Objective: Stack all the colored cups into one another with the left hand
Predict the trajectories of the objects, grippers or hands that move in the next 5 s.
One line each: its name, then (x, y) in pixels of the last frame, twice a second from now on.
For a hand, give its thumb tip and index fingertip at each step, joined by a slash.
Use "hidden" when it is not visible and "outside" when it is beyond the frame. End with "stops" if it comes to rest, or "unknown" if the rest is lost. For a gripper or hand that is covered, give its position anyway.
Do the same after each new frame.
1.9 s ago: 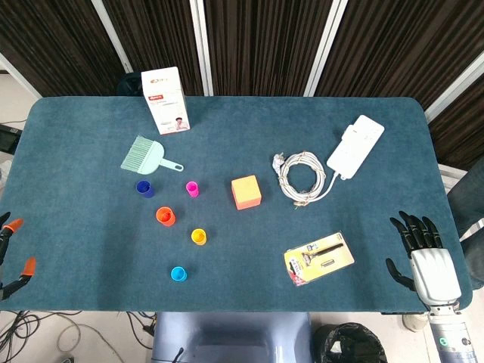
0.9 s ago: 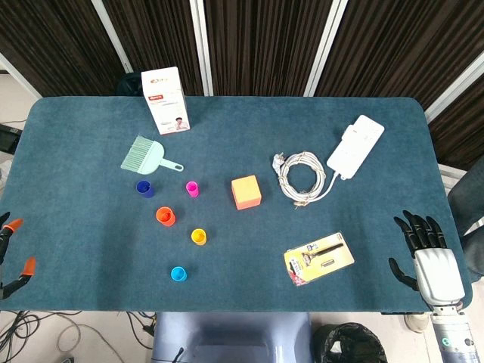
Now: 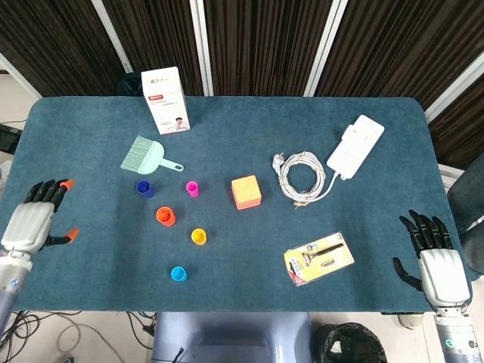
dark blue cup: (145, 188) (145, 188) (145, 188) (145, 188) (147, 188) (148, 188) (153, 185) (150, 189) (156, 199) (162, 207) (165, 211)
left robot hand: (77, 229)/(73, 181) (98, 211)/(100, 166) (123, 202)/(128, 163) (132, 199)/(136, 165) (142, 195)/(146, 170) (145, 196)/(149, 175) (150, 193)/(155, 174) (146, 198)/(153, 176) (151, 207)/(160, 186) (156, 214)/(166, 194) (159, 218)/(171, 197)
right robot hand: (395, 258)/(401, 217) (397, 257)/(404, 216) (399, 255)/(407, 214) (401, 254)/(407, 213) (401, 253)/(408, 213) (402, 253)/(409, 213) (401, 253)/(408, 213) (398, 253)/(404, 213) (399, 253)/(405, 213) (401, 252)/(408, 212) (402, 252)/(410, 212)

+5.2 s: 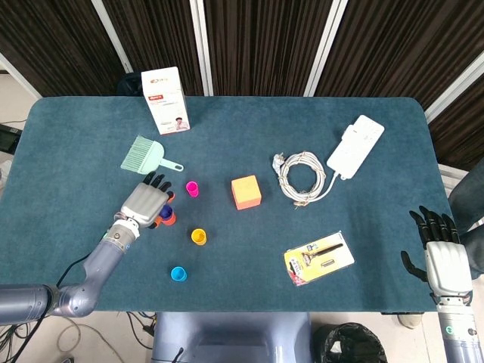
yellow cup: (199, 237) (199, 237) (199, 237) (199, 237) (199, 236) (195, 226) (173, 210) (161, 208) (160, 212) (161, 213) hidden
left robot hand: (160, 219)/(172, 197) (168, 225)/(185, 189) (189, 238)/(210, 206) (192, 244)/(211, 219) (192, 243)/(208, 224) (189, 233)/(203, 214) (165, 217)/(177, 197) (154, 215)/(164, 196) (154, 218)/(163, 200) (158, 223)/(170, 202) (171, 235)/(189, 206)

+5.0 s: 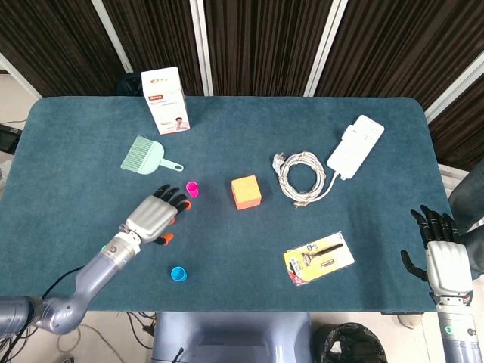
light blue cup: (178, 274) (178, 274) (178, 274) (178, 274) (178, 274) (178, 272) (175, 245) (168, 214) (164, 206) (161, 212) (165, 214)
left robot hand: (171, 235)/(189, 206) (173, 266)/(196, 239) (168, 282)/(193, 256) (165, 284)/(188, 262) (171, 282)/(190, 265) (172, 278)/(189, 264) (170, 252)/(185, 236) (163, 222)/(176, 204) (160, 214)/(172, 197) (158, 219)/(169, 202) (155, 225)/(175, 194)

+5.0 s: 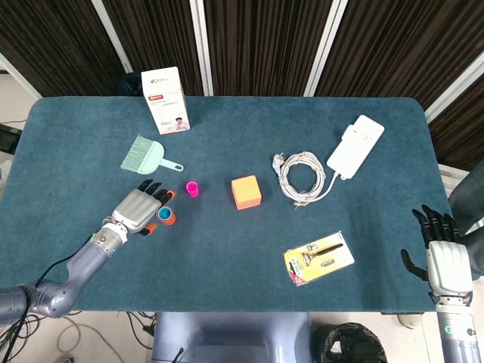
pink cup: (192, 189) (192, 189) (192, 189) (192, 189) (192, 189) (192, 189) (192, 189) (192, 190) (181, 192) (155, 208) (159, 213)
left robot hand: (155, 225)/(175, 194) (167, 205)/(181, 172) (182, 200)/(195, 171) (189, 200)/(200, 176) (188, 197)/(197, 178) (188, 196)/(197, 178) (189, 196)/(198, 180) (189, 196)/(197, 180) (177, 198)/(187, 182) (150, 215)/(161, 197) (154, 218)/(164, 202)

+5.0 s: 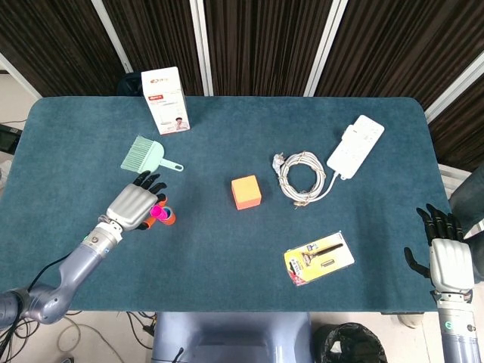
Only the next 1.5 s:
left robot hand: (154, 218)/(164, 202) (155, 219)/(169, 197) (139, 217)/(155, 184) (119, 212)/(131, 173)

